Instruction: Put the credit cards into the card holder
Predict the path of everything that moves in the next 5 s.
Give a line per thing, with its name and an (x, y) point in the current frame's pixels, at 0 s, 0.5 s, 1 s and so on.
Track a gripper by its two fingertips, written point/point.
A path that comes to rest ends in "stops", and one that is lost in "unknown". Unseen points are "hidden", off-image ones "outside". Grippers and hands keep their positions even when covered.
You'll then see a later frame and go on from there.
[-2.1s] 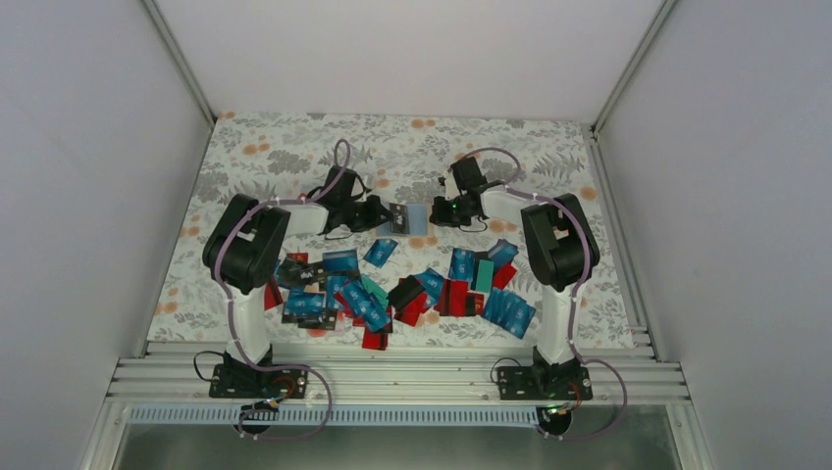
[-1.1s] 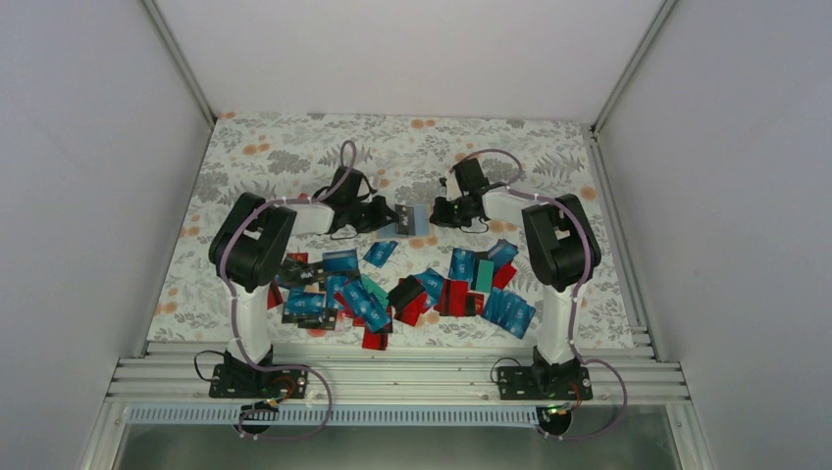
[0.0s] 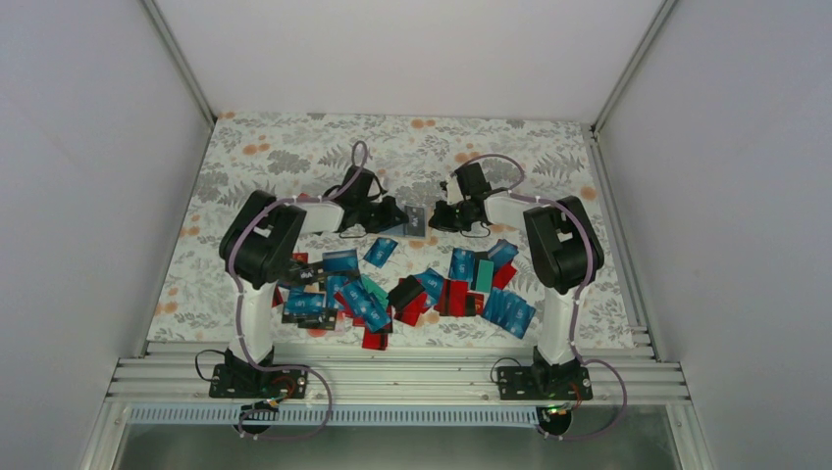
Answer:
robot's left gripper: (407, 220)/(407, 220) (409, 219)/(410, 218) (401, 220)/(407, 218) (386, 209)/(399, 208) (365, 211)/(383, 212) (372, 213)/(391, 216) (387, 215)/(405, 219) (397, 223)/(412, 227) (378, 216)/(397, 221) (388, 225)/(401, 229) (392, 226)/(402, 229)

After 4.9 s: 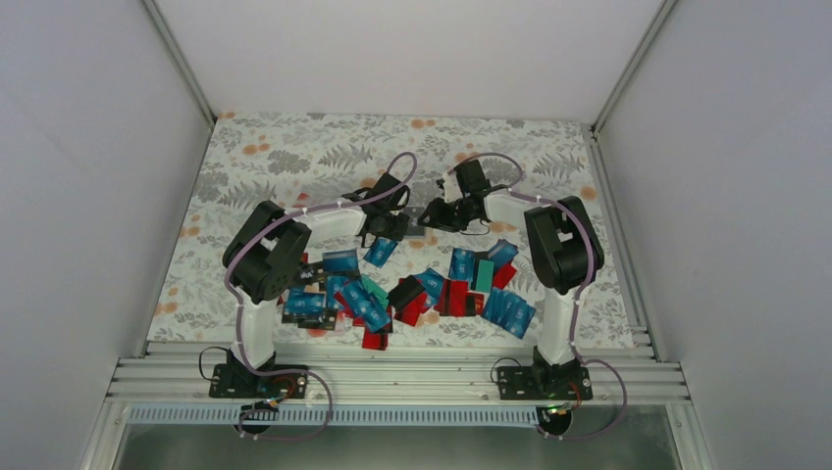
robot's left gripper: (392, 226)/(402, 229) (393, 226)/(402, 229) (394, 227)/(402, 230) (387, 224)/(396, 226) (377, 227)/(385, 229) (375, 228)/(390, 230) (378, 229)/(392, 230) (388, 227)/(400, 228) (404, 221)/(415, 222) (415, 219)/(426, 220) (423, 222)/(437, 224)
robot's right gripper: (419, 222)/(429, 224) (415, 223)/(424, 225) (407, 223)/(415, 225) (402, 217)/(410, 219) (410, 220)/(419, 221) (417, 217)/(428, 217) (417, 223)/(427, 223) (416, 224)/(425, 224) (417, 224)/(425, 224) (429, 228)/(441, 229) (443, 213)/(459, 217)

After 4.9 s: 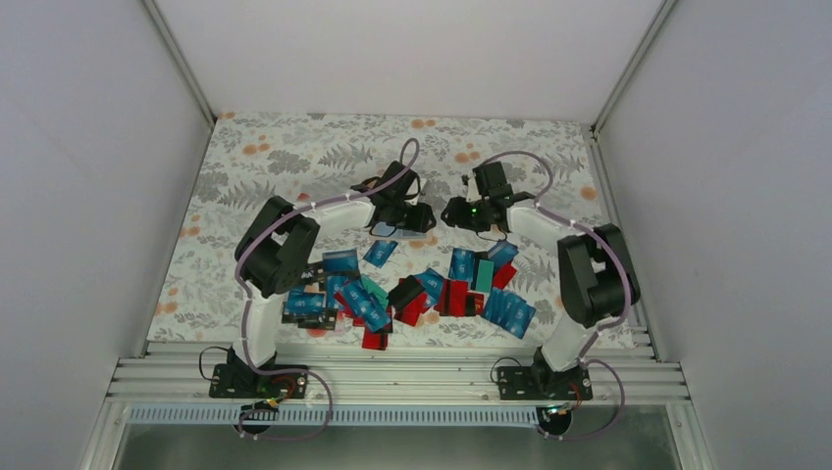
plain black card: (406, 292) (406, 292) (406, 292) (406, 292) (406, 292) (407, 287) (408, 283) (409, 282) (411, 282) (412, 278) (413, 274)
robot's left gripper: (422, 222)/(435, 224) (414, 220)/(434, 227) (392, 281)/(398, 284) (391, 289)/(393, 289) (387, 298)/(389, 299) (391, 296)/(393, 297) (388, 298)/(389, 298) (387, 290)/(388, 290) (392, 290)/(393, 290) stops
robot's right gripper: (442, 215)/(458, 219) (446, 220)/(463, 224) (425, 274)/(440, 279) (416, 281)/(430, 286) (414, 287)/(429, 292) (410, 286)/(422, 291) (413, 284)/(426, 288) (418, 284)/(432, 287) (425, 275)/(438, 279) (420, 275)/(434, 279) (423, 267)/(436, 272)

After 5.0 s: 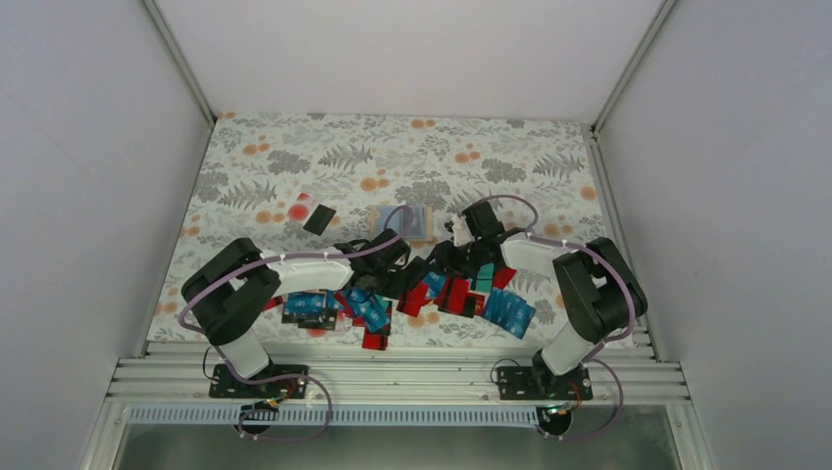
plain black card: (413, 274) (413, 271) (412, 269) (412, 265) (412, 260) (411, 257) (408, 253) (405, 253) (404, 251) (402, 250) (405, 244)
robot's left gripper: (397, 287)/(398, 287) (398, 286)/(399, 287) (401, 286)/(401, 286) (403, 284)/(404, 285) (405, 284)/(406, 284) (398, 285)/(399, 286) (371, 241)/(384, 243) (386, 241)/(396, 246) (396, 242)/(397, 242) (393, 244)/(394, 244) (399, 229)/(399, 230)
robot's right gripper: (423, 266)/(436, 271) (424, 261)/(437, 266) (420, 259)/(432, 263) (415, 257)/(424, 260) (411, 262)/(414, 263) (410, 255)/(411, 256) (413, 254)/(414, 254) (409, 254)/(409, 254) (410, 254)/(412, 253) (415, 248)/(434, 247) (417, 236)/(431, 231)

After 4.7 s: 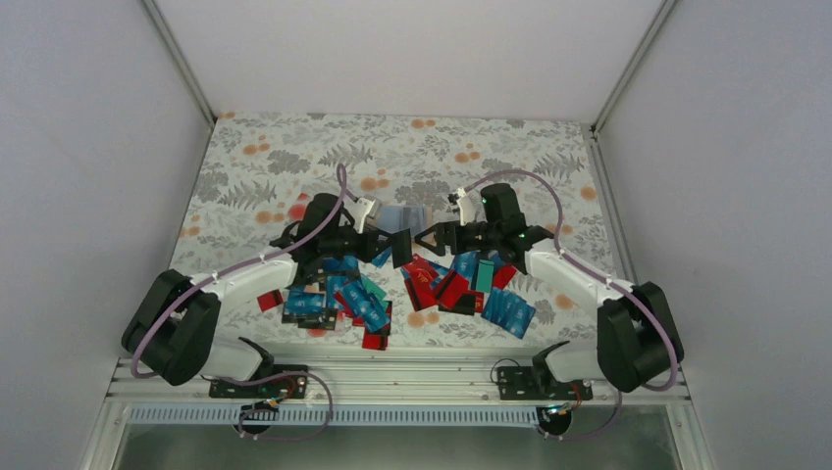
plain black card: (402, 248) (409, 240) (414, 235) (416, 234) (418, 219) (413, 215) (408, 213) (407, 214) (406, 216) (409, 225) (409, 231)
robot's left gripper: (395, 239)/(395, 239) (402, 226)/(402, 226) (405, 227)/(405, 227) (394, 215)/(406, 223) (362, 212)/(387, 215) (363, 217)/(379, 219) (367, 219)/(370, 219) stops
robot's right gripper: (416, 238)/(435, 235) (416, 237)/(429, 231) (418, 239)/(421, 236) (421, 232)/(422, 231) (423, 216)/(424, 216) (417, 205)/(418, 206) (412, 211)/(413, 211) (411, 210)/(412, 210) (409, 212)/(410, 212) (414, 223)/(415, 223) (413, 229)/(414, 229)

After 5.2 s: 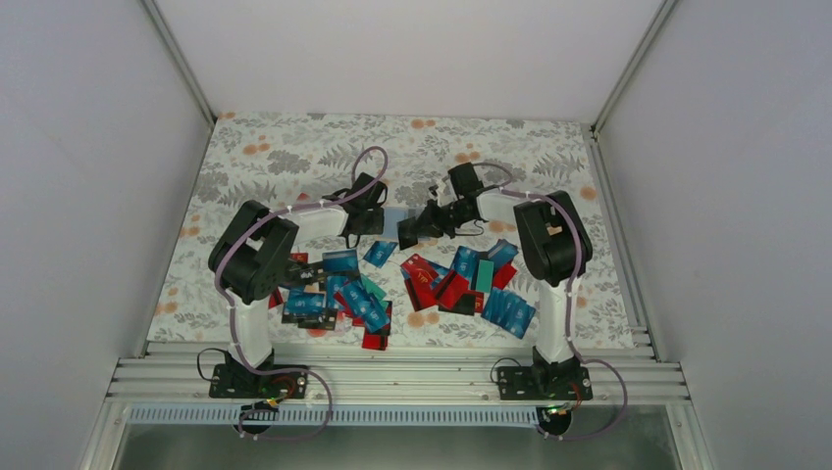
robot's right gripper: (411, 230)/(412, 231) (407, 225)/(407, 225) (405, 219)/(406, 220) (403, 220)/(404, 221) (399, 220)/(399, 220) (396, 219)/(397, 220) (392, 219)/(398, 223) (395, 213)/(408, 218) (393, 209)/(407, 213) (391, 214)/(405, 218) (386, 215)/(399, 218)

